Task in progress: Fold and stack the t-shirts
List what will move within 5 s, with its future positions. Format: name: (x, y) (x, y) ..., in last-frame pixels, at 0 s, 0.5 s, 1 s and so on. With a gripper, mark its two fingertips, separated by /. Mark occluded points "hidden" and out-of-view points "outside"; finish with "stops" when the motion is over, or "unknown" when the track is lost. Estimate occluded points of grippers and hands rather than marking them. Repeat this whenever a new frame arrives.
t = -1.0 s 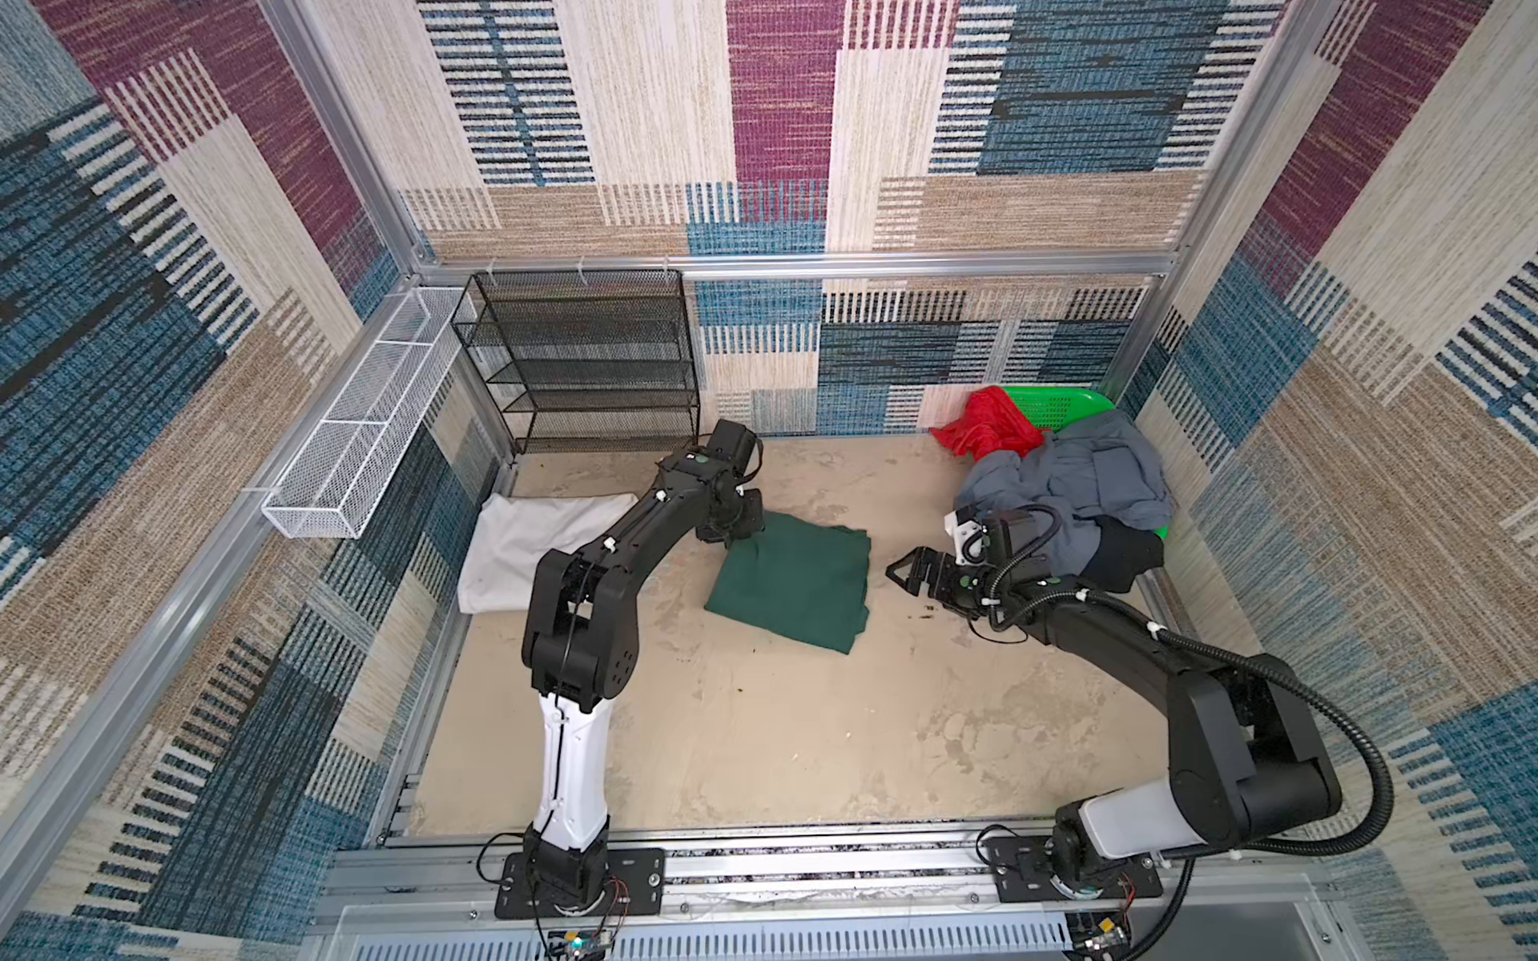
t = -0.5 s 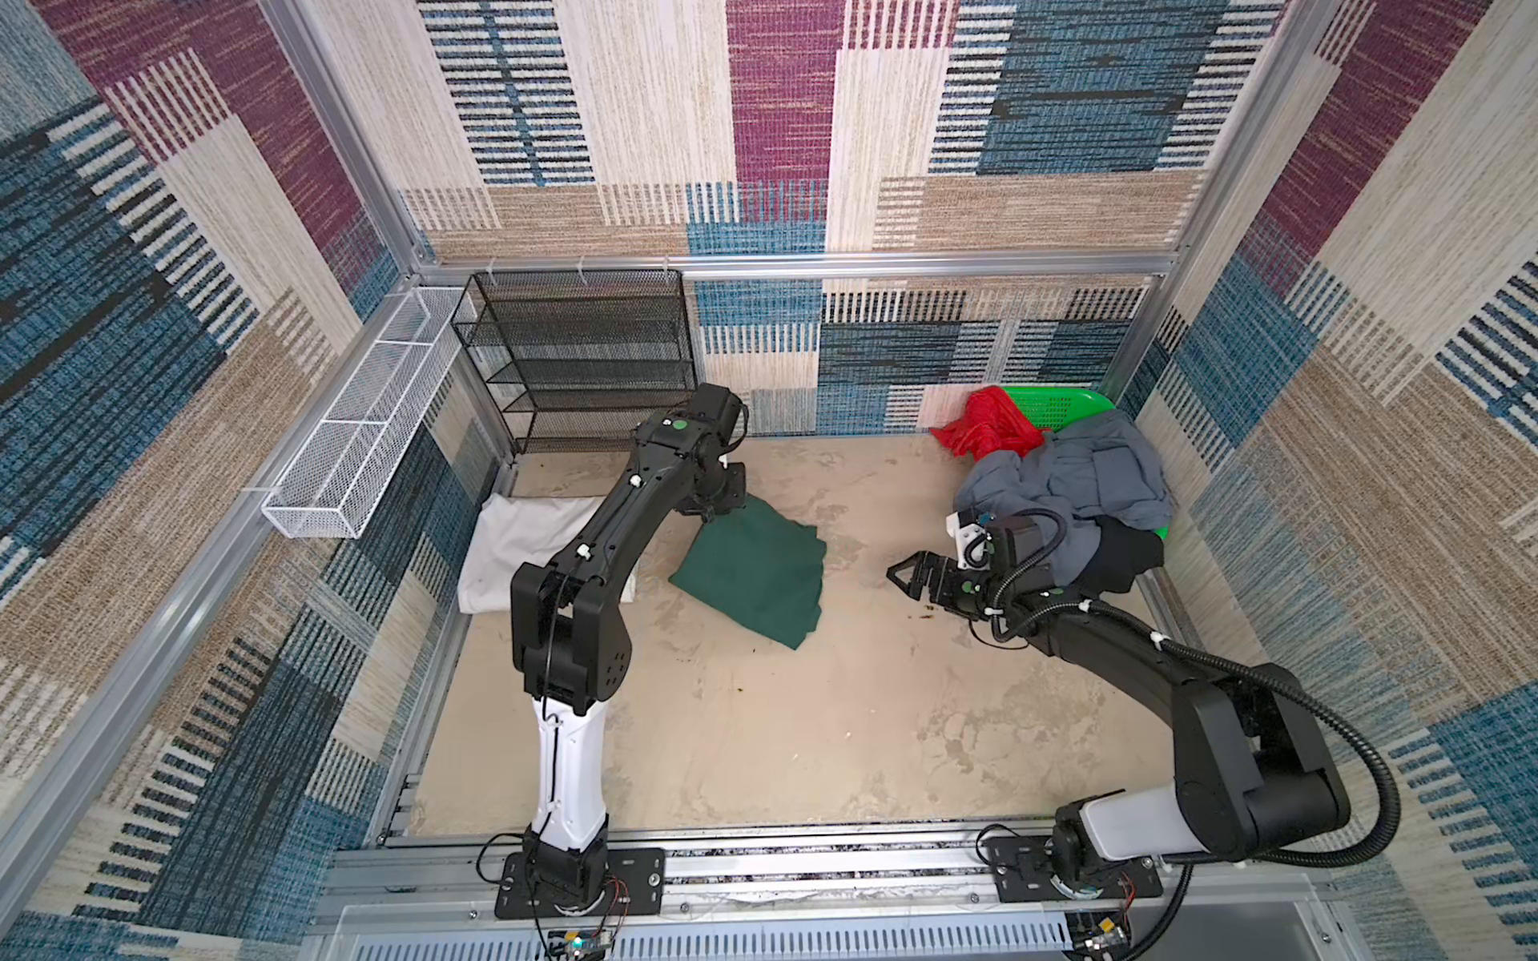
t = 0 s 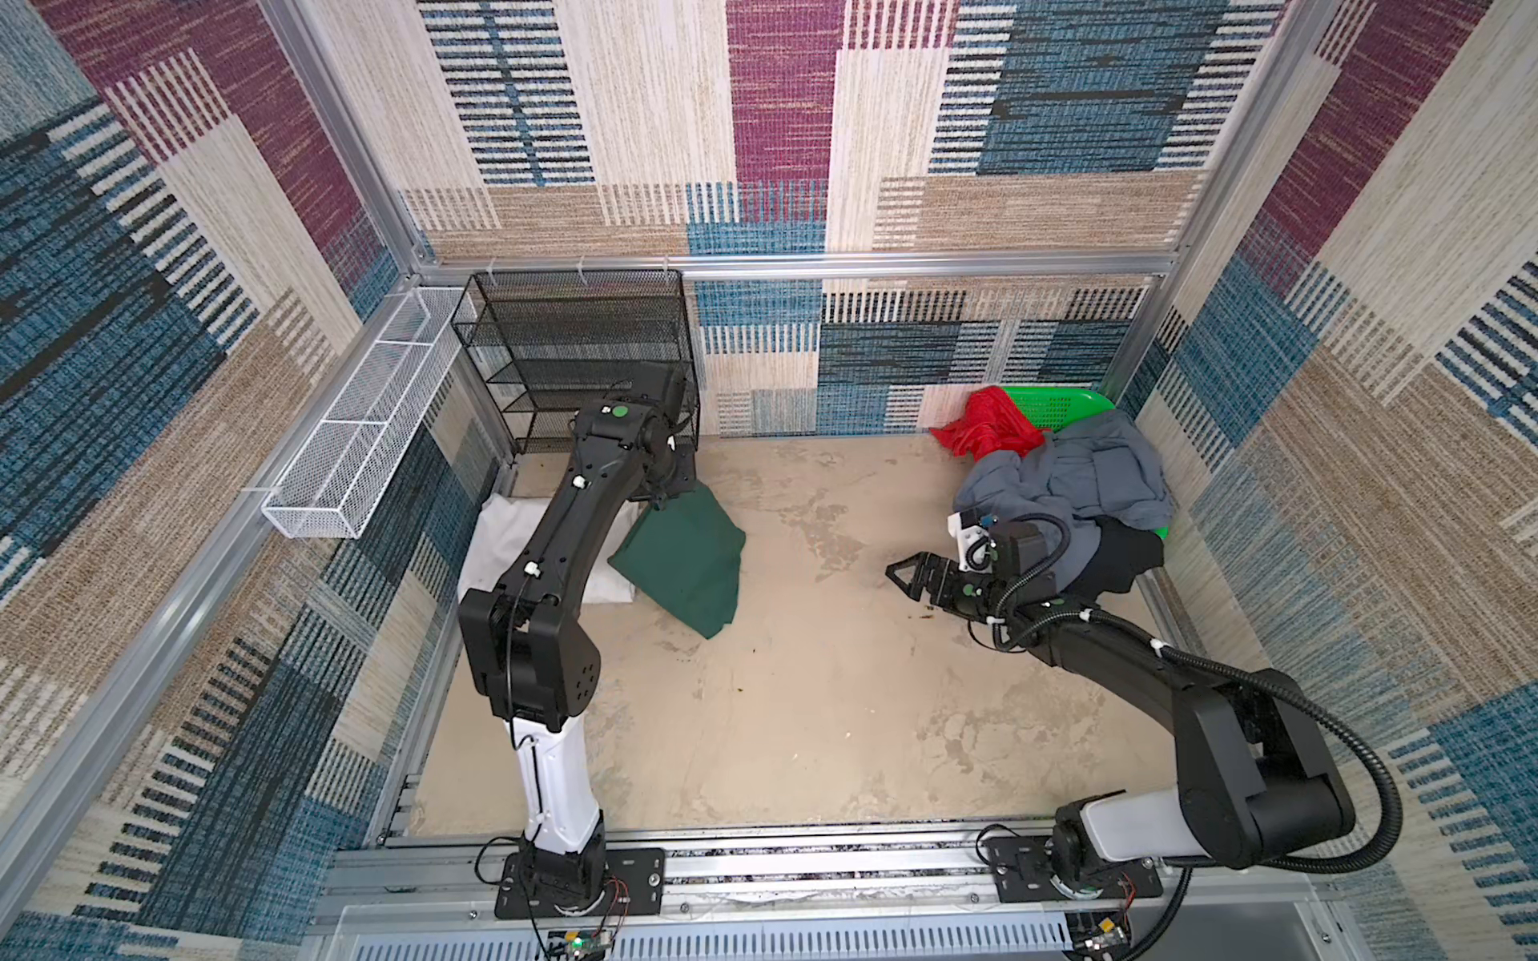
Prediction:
folded dark green t-shirt: (682, 557) (642, 549) (610, 531) (591, 524) (575, 534) (558, 536) (544, 543) stops
left gripper: (670, 500)/(663, 502) (630, 488)/(622, 491) (593, 472)/(586, 474) (559, 470)/(551, 472) (526, 489)/(518, 491) (509, 494)/(502, 497) (536, 497)/(504, 503) (574, 517)/(546, 533) (622, 572)/(598, 579) stops
right gripper: (884, 569)/(889, 577) (884, 570)/(889, 577) (884, 572)/(888, 577) (881, 571)/(886, 578) (880, 570)/(885, 577) (876, 567)/(881, 575) (873, 569)/(878, 576) (872, 565)/(877, 572) (913, 548)/(930, 584) (988, 562)/(976, 596) (1015, 569)/(994, 605)

